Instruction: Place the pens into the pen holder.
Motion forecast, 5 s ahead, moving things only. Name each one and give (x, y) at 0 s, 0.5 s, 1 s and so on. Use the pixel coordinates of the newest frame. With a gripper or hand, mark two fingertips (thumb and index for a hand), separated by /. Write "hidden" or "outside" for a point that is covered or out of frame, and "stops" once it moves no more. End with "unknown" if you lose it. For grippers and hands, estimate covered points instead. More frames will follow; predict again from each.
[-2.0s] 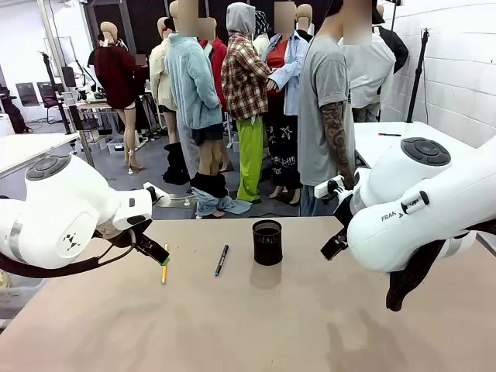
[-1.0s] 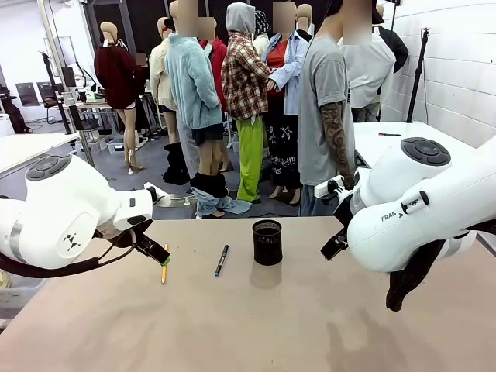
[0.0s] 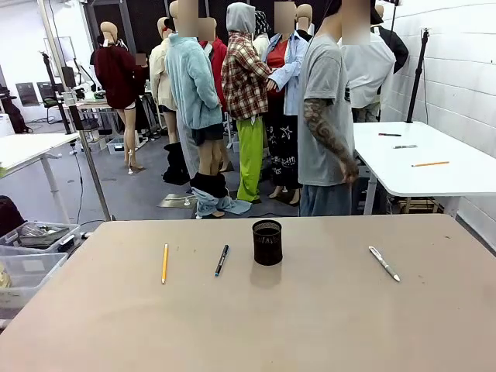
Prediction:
white and silver pen: (384, 263) (384, 263) (384, 263) (384, 263) (384, 263) (384, 263) (384, 263) (384, 263) (384, 263) (385, 264) (372, 249)
short orange pencil: (430, 164) (430, 164) (427, 161) (418, 154) (410, 146) (386, 121) (377, 115) (377, 116) (377, 116) (379, 115) (384, 112)
hand on the left: (357, 177)/(353, 182) (403, 149)/(400, 155) (428, 152)/(424, 159) (422, 148)/(418, 154) (416, 144)/(411, 150) (389, 120)/(386, 126) (378, 113)/(377, 119) (379, 116)/(379, 121) (380, 116)/(381, 122) (380, 113)/(380, 118) (385, 112)/(385, 117)
hand on the right: outside outside outside outside outside (372, 119)/(368, 129) (373, 112)/(374, 120) (374, 111)/(378, 117) (374, 111)/(379, 117) (376, 118)/(379, 123) (380, 128)/(384, 131)
robot's left gripper: (11, 171)/outside outside outside stops
robot's right gripper: outside outside (422, 199)/(391, 214) (405, 241)/(377, 256) (422, 234)/(392, 247) (405, 244)/(376, 253) (400, 253)/(373, 261) (398, 260)/(372, 268) (394, 262)/(375, 268) (388, 265)/(382, 267) (379, 262)/(377, 263)

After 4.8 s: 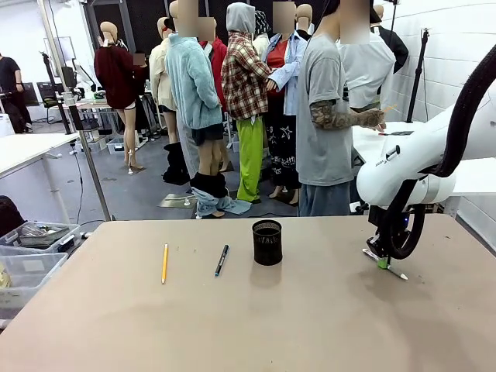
white and silver pen: (385, 264) (353, 226) (305, 205) (264, 191) (258, 206) (260, 216) (261, 231) (265, 239) stops
short orange pencil: (381, 113) (389, 109) hidden hidden hidden hidden hidden hidden (369, 112) (353, 116) (336, 119)
gray pen: hidden hidden hidden (405, 146) (405, 146) (405, 146) (405, 146) hidden (366, 114) (351, 117) (336, 121)
hand on the left: (382, 112)/(382, 117) (388, 111)/(388, 116) outside outside outside (401, 143)/(405, 143) (403, 147)/(408, 147) outside (369, 112)/(369, 117) (356, 115)/(357, 120) (344, 117)/(345, 123)
hand on the right: (380, 128)/(384, 131) outside outside outside outside outside outside outside (365, 111)/(368, 118) (355, 112)/(358, 119) (344, 112)/(348, 121)
robot's right gripper: (386, 266)/(383, 267) (359, 235)/(357, 237) (299, 175)/(298, 177) (263, 194)/(262, 196) (256, 206)/(256, 207) (261, 215)/(261, 216) (269, 213)/(266, 218) (362, 204)/(353, 212) (485, 238)/(465, 244) outside/(489, 226) outside

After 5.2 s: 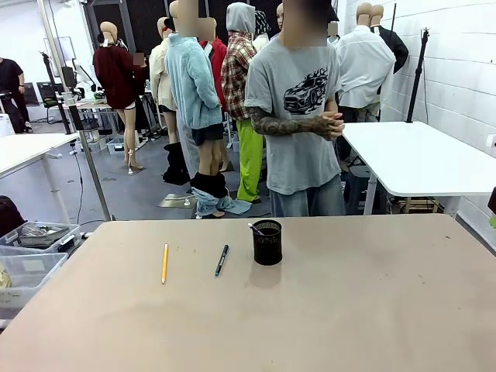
long yellow pencil: (164, 263) (164, 263) (164, 263) (164, 263) (164, 263) (164, 263) (164, 263) (164, 263) (164, 263) (165, 260) (182, 237)
short orange pencil: (329, 122) (309, 124) (297, 124) (248, 121) (223, 124) (222, 129) (225, 134) (229, 139) (242, 139) (250, 159) (261, 202)
dark red pen: hidden (310, 132) (299, 131) (253, 131) (230, 134) (230, 138) (234, 143) (239, 148) (251, 151) (256, 183) (265, 223)
gray pen: (329, 123) (309, 127) (299, 128) (251, 126) (228, 128) (227, 134) (230, 139) (234, 144) (246, 145) (253, 169) (263, 211)
hand on the left: (335, 119)/(336, 125) (312, 118)/(314, 124) (304, 118)/(306, 125) (255, 116)/(258, 124) (230, 119)/(233, 127) (229, 124)/(232, 132) (232, 130)/(235, 138) (235, 136)/(239, 143) (248, 134)/(252, 143) (257, 154)/(257, 164) (270, 196)/(266, 205)
hand on the right: (338, 114)/(341, 122) (315, 122)/(309, 135) (324, 151)/(319, 175) (316, 194)/(319, 207) (304, 208)/(305, 216) (286, 191)/(282, 200) (264, 167)/(259, 179) (243, 143)/(236, 157) (270, 150)/(267, 168) (295, 164)/(290, 179) (303, 171)/(297, 184)
robot's left gripper: outside (49, 195)/(11, 188) (128, 214)/(95, 211) (151, 225)/(117, 226) (154, 238)/(121, 241) (175, 255)/(144, 260) (177, 264)/(146, 270) (173, 268)/(151, 271) (165, 269)/(159, 270) (166, 267)/(163, 267) (174, 244)/(173, 244)

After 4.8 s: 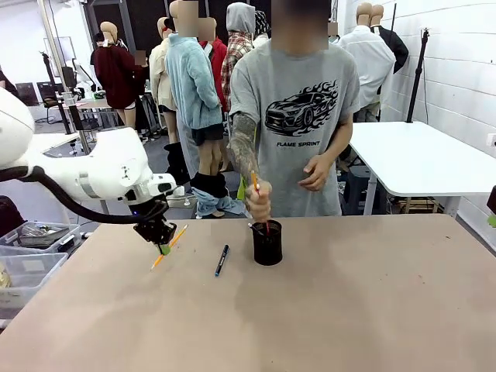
long yellow pencil: (169, 247) (201, 221) (139, 204) (123, 197) (153, 191) (202, 185) (218, 186) (254, 192) (267, 197) (270, 206) (272, 220)
short orange pencil: (258, 193) (265, 215) (268, 235) stops
dark red pen: (265, 218) (266, 230) (265, 239) stops
gray pen: (261, 202) (266, 223) (268, 238) stops
hand on the left: (267, 186)/(263, 197) (275, 211)/(270, 216) (243, 177)/(232, 184) (225, 198)/(218, 205) (214, 219)/(211, 225) (213, 218)/(209, 224) (220, 217)/(217, 224) (233, 216)/(229, 223) (240, 215)/(237, 222) stops
hand on the right: (305, 170)/(298, 184) (301, 173)/(296, 185) (297, 181)/(293, 192) (303, 200)/(305, 209) (306, 213)/(311, 221) (303, 213)/(307, 221) (305, 214)/(310, 221) (313, 215)/(318, 222) (319, 215)/(324, 222) stops
robot's left gripper: (167, 254)/(165, 254) (196, 229)/(195, 229) (147, 222)/(148, 221) (76, 202)/(76, 202) (160, 198)/(160, 197) (198, 194)/(199, 194) (212, 194)/(212, 194) (257, 204)/(258, 203) (268, 202)/(269, 202) (271, 214)/(271, 213) (270, 220)/(272, 218)

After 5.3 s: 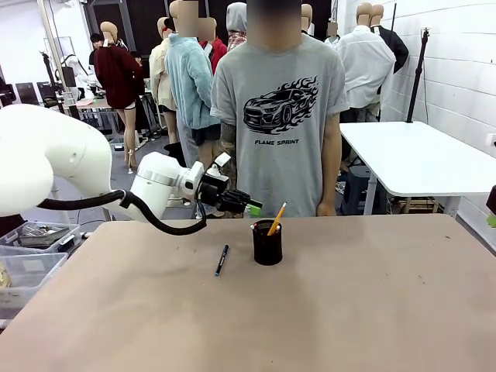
black and blue marker: (222, 260) (222, 260) (222, 260) (222, 260) (222, 260) (222, 260) (222, 260) (222, 260) (220, 260) (216, 260) (218, 248)
robot's left gripper: (261, 213)/(263, 208) (224, 191)/(221, 187) (196, 212)/(186, 209) (229, 226)/(218, 225) (231, 236)/(216, 233) (224, 245)/(207, 241) (227, 260)/(210, 255) (232, 260)/(216, 256) (230, 260)/(217, 256) (222, 259)/(219, 258) (218, 249)/(215, 249)

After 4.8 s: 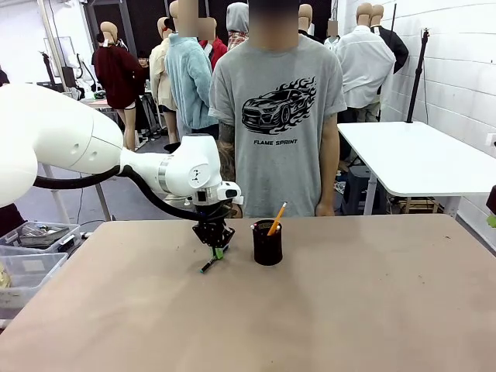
black and blue marker: (215, 259) (222, 231) (231, 205) (244, 188) (265, 188) (272, 201) (270, 205) (269, 213) (269, 228) (269, 236) (269, 236)
robot's left gripper: (221, 258)/(218, 257) (220, 229)/(218, 228) (237, 202)/(236, 202) (246, 185)/(246, 184) (270, 186)/(270, 184) (275, 199)/(276, 197) (270, 199)/(271, 198) (273, 210)/(274, 209) (270, 218)/(271, 215) (257, 201)/(259, 191) (187, 195)/(180, 185)

